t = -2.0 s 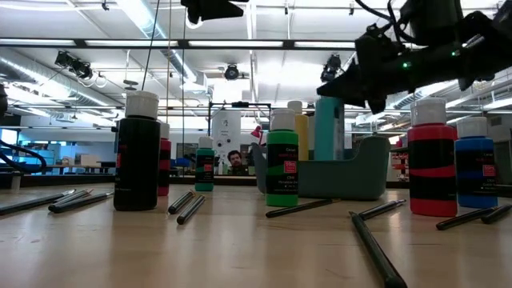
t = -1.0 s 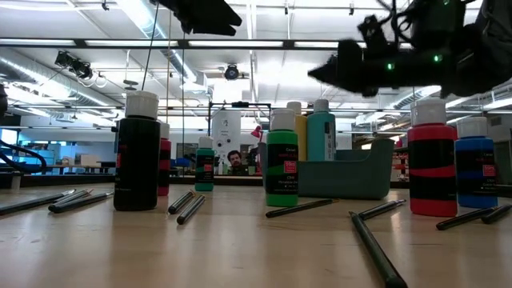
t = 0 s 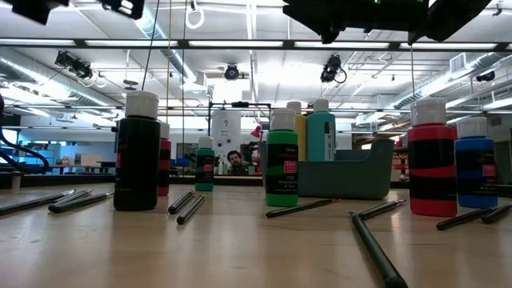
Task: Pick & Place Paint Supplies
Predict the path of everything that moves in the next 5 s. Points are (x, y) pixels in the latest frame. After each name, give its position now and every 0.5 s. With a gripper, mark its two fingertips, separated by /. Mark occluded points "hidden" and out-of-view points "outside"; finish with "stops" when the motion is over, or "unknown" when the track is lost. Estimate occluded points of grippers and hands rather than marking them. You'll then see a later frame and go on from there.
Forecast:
large purple paint bottle: hidden hidden hidden hidden (72, 28) (231, 14) (276, 81) (270, 138) (275, 141) (278, 144) (278, 144)
robot's left gripper: outside outside outside outside outside outside (282, 50)/(286, 44) (279, 103)/(284, 99) (279, 104)/(284, 101) (278, 83)/(284, 78) (239, 90)/(246, 88)
robot's right gripper: outside/(285, 9) outside/(286, 6) outside/(286, 6) outside/(286, 6) outside/(286, 4) outside/(287, 7) (295, 12)/(302, 19) (296, 15)/(302, 20) (296, 14)/(302, 20) (296, 16)/(302, 21) (296, 20)/(302, 26)

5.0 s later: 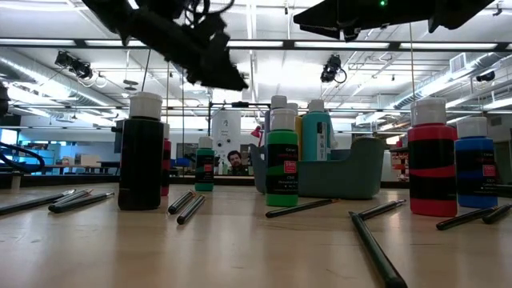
small teal paint bottle: (205, 164) (205, 164) (205, 164) (205, 164) (205, 163) (205, 162) (233, 107) hidden hidden hidden hidden
robot's left gripper: (239, 90)/(246, 88) (215, 120)/(224, 120) (202, 136)/(212, 135) (211, 128)/(220, 128) (202, 138)/(212, 138) (204, 141)/(210, 141) (232, 85)/(236, 82) (256, 30)/(258, 24) (289, 85)/(292, 81) (280, 126)/(284, 126) (280, 127)/(284, 127)

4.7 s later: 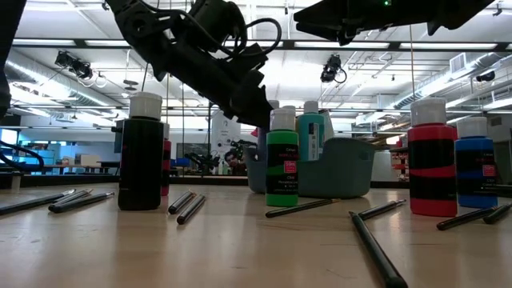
green paint bottle: (282, 158) (282, 158) (282, 158) (282, 158) (282, 158) (282, 158) (281, 156) (280, 155) (309, 120) (336, 109) (340, 160)
robot's left gripper: (279, 128)/(283, 128) (280, 128)/(284, 128) (278, 131)/(281, 132) (278, 130)/(282, 131) (273, 54)/(275, 49) outside (203, 22)/(202, 16) stops
robot's right gripper: (296, 18)/(298, 27) (296, 18)/(298, 27) (296, 18)/(298, 27) (296, 18)/(298, 27) (313, 4)/(299, 17) (307, 47)/(282, 64) (288, 106)/(268, 118) (278, 115)/(270, 122) (282, 61)/(278, 76) (330, 89)/(332, 92) (334, 133)/(337, 135)

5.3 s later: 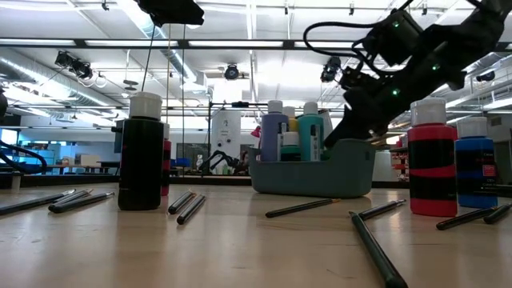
red paint bottle: (432, 158) (432, 158) (432, 158) (432, 158) (435, 158) (456, 200) (450, 201) (451, 201) (459, 199) (465, 198) (470, 197)
dark blue paint bottle: (475, 163) (475, 163) (475, 163) (475, 163) (475, 163) (475, 163) (475, 163) (475, 163) (475, 163) (451, 160) (410, 155)
dark-handled paintbrush: (374, 248) (374, 248) (374, 248) (374, 248) (374, 248) (372, 249) (359, 248) stops
dark-handled paintbrush: (382, 210) (382, 210) (382, 210) (382, 210) (382, 210) (378, 210) (372, 210) stops
robot's right gripper: (327, 146)/(331, 147) (325, 136)/(331, 135) (353, 70)/(341, 81) (433, 56)/(390, 77) (428, 85)/(383, 106) (392, 78)/(360, 102) (397, 92)/(371, 106) (473, 101)/(444, 113) (476, 128)/(450, 134) (475, 129)/(458, 133) (370, 46)/(364, 54)

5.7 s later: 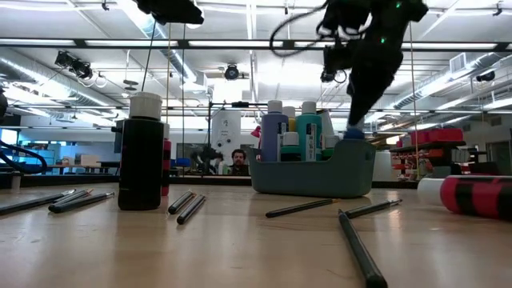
red paint bottle: (478, 196) (480, 196) (481, 196) (481, 196) (481, 196) (484, 196) (487, 195) (461, 157) (351, 112) (316, 130) (307, 158)
dark blue paint bottle: (354, 147) (353, 163) stops
robot's right gripper: (354, 123)/(353, 125) (350, 143)/(349, 144) (354, 140)/(353, 140) (355, 99)/(354, 109) (412, 105)/(411, 124) (443, 174)/(441, 187) (446, 197)/(443, 207) (407, 151)/(405, 164) (322, 79)/(323, 80) (309, 103)/(313, 103) (296, 134)/(301, 132)

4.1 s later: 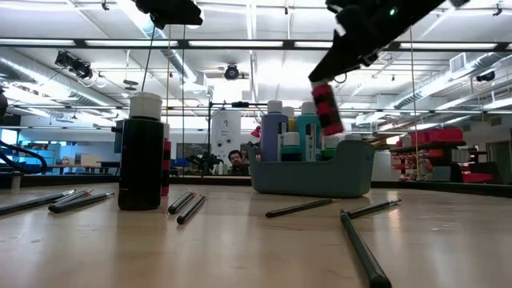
red paint bottle: (326, 103) (314, 137) (307, 159) (308, 163) stops
dark-handled paintbrush: (362, 248) (365, 249) (367, 249) (367, 249) (367, 249) (367, 249) (367, 249) (368, 249) (373, 249) stops
robot's left gripper: (201, 22)/(199, 14) (202, 22)/(200, 14) (202, 22)/(200, 14) (201, 23)/(199, 15) (201, 23)/(199, 15) (201, 24)/(200, 14) (200, 27)/(201, 18) (201, 26)/(202, 17) (205, 16)/(208, 8) stops
robot's right gripper: (313, 78)/(315, 78) (308, 111)/(311, 110) (296, 135)/(301, 133) (294, 113)/(301, 111) (324, 1)/(306, 16) outside outside/(478, 65) outside outside outside outside

